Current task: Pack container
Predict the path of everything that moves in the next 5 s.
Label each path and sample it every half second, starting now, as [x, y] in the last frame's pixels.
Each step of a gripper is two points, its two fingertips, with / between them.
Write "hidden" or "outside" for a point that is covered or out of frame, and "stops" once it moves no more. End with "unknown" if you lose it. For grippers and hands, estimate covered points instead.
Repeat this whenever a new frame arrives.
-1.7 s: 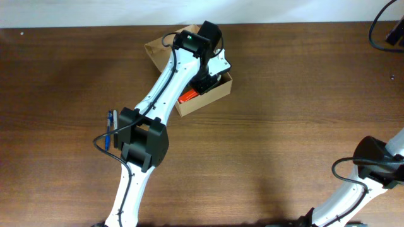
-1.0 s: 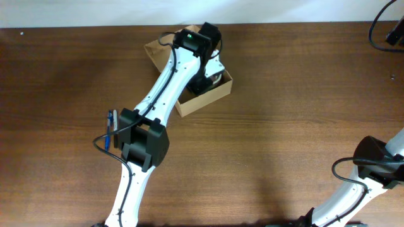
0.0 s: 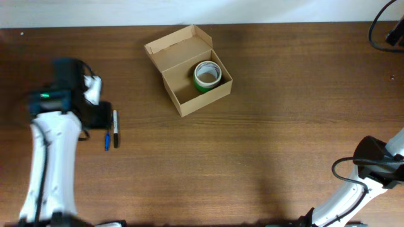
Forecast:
blue pen: [108, 131] [108, 131] [108, 131] [108, 131] [107, 131] [105, 131] [76, 78] [145, 49] [189, 65] [196, 78] [201, 86]
robot's left gripper: [86, 122]/[107, 121] [103, 131]/[121, 132] [93, 132]/[110, 131] [94, 132]/[111, 131] [100, 136]/[112, 135] [105, 135]/[105, 135] [78, 74]/[78, 74] [155, 26]/[155, 26] [196, 66]/[196, 66] [195, 80]/[195, 80] [201, 88]/[201, 88]

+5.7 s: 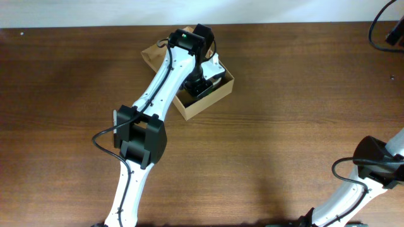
black and grey marker: [116, 129] [116, 129] [116, 129] [116, 129] [116, 129] [115, 129] [115, 129] [108, 80] [142, 33] [199, 70] [200, 82]
robot's left gripper: [197, 92]/[202, 98] [168, 51]/[186, 63] [78, 88]/[103, 87] [111, 123]/[129, 119] [107, 129]/[122, 126] [110, 130]/[123, 128] [115, 128]/[115, 128] [95, 57]/[95, 57] [164, 30]/[164, 30] [203, 69]/[203, 69] [204, 81]/[204, 81]

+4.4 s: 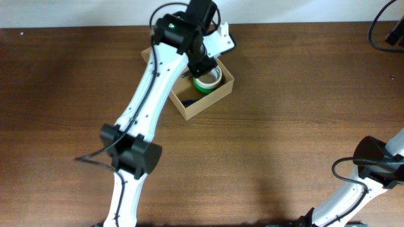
blue pen: [197, 99] [197, 99] [197, 99] [197, 99] [199, 102] [199, 102] [199, 102] [199, 102] [199, 102] [199, 102] [184, 99]
black and grey marker: [199, 68] [200, 80] [201, 92] [205, 94] [206, 97] [206, 98] [206, 98] [206, 98] [206, 98] [206, 98] [188, 98]
robot's left gripper: [204, 61]/[204, 61] [203, 81]/[203, 81] [206, 87]/[206, 87] [206, 93]/[206, 93] [203, 91]/[209, 97] [193, 71]/[198, 75] [119, 40]/[133, 44] [129, 70]/[136, 70] [147, 87]/[152, 86] [149, 86]/[154, 85] [150, 79]/[155, 78]
robot's right gripper: [389, 34]/outside [389, 34]/outside [389, 34]/outside [389, 34]/outside [389, 34]/outside [389, 34]/outside [389, 28]/outside [315, 60]/[316, 60] [272, 73]/[272, 73] [248, 78]/[248, 78] [227, 92]/[227, 92]

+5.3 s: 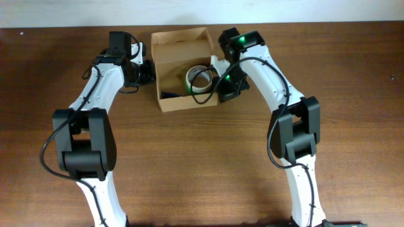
cardboard box: [185, 69] [185, 69] [185, 69] [184, 69] [176, 63] [177, 61] [180, 64] [183, 66] [181, 63] [179, 62] [181, 69]
green tape roll: [199, 80] [199, 80] [198, 81] [198, 81] [188, 79] [187, 79] [191, 82] [193, 83] [192, 83] [191, 83] [192, 87]
blue pen: [177, 96] [177, 96] [177, 96] [177, 95] [166, 89] [166, 86] [171, 90] [174, 92] stops
black and grey marker: [179, 97] [179, 97] [178, 97] [177, 96] [166, 91] [167, 89] [173, 93] [176, 95] [175, 95] [174, 96] [172, 97]
robot's left gripper: [150, 77]/[155, 76] [133, 81]/[138, 79] [141, 62]/[142, 60] [157, 61]/[158, 59] [157, 48]/[157, 47] [155, 41]/[155, 40] [159, 51]/[160, 51] [156, 50]/[157, 50] [155, 49]/[156, 48] [155, 37]/[156, 37] [157, 36]/[158, 36]
robot's right gripper: [221, 102]/[221, 102] [242, 88]/[242, 88] [242, 53]/[242, 53] [217, 67]/[217, 67] [207, 65]/[207, 65] [208, 63]/[208, 63] [209, 63]/[209, 63] [210, 65]/[210, 65] [208, 60]/[208, 60] [205, 52]/[205, 52] [204, 46]/[204, 46]

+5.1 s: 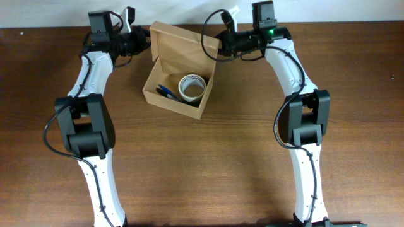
cardboard box: [181, 71] [177, 84] [177, 87] [177, 88] [177, 88] [177, 88] [177, 88] [177, 88] [188, 87] [202, 86] [202, 86]
robot's left gripper: [157, 36]/[158, 35] [150, 26]/[150, 26] [142, 38]/[142, 37] [150, 58]/[151, 58] [152, 81]/[153, 81] [153, 89]/[153, 89] [135, 73]/[137, 73] [134, 89]/[135, 89] [154, 95]/[155, 95] [168, 99]/[169, 99] [152, 83]/[153, 83]
robot's right gripper: [204, 47]/[204, 47] [192, 66]/[192, 66] [190, 95]/[190, 95] [201, 97]/[201, 97] [204, 96]/[204, 96] [206, 97]/[206, 97] [218, 94]/[218, 94] [225, 90]/[225, 90] [235, 83]/[235, 83] [232, 77]/[232, 77] [256, 63]/[256, 63]

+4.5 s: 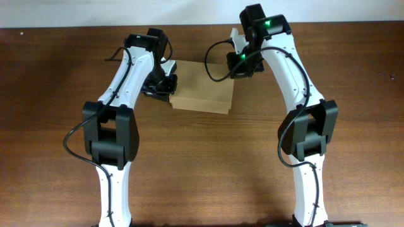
robot's left gripper: [168, 99]/[169, 99] [152, 83]/[153, 83] [77, 26]/[79, 26] outside/[43, 22] outside/[52, 25] stops
robot's right gripper: [232, 77]/[232, 77] [256, 63]/[256, 63] [342, 11]/[342, 11] outside [383, 43]/outside [377, 46]/outside [381, 46]/outside outside [341, 118]/[375, 136] [314, 134]/[337, 149] [305, 139]/[327, 155]

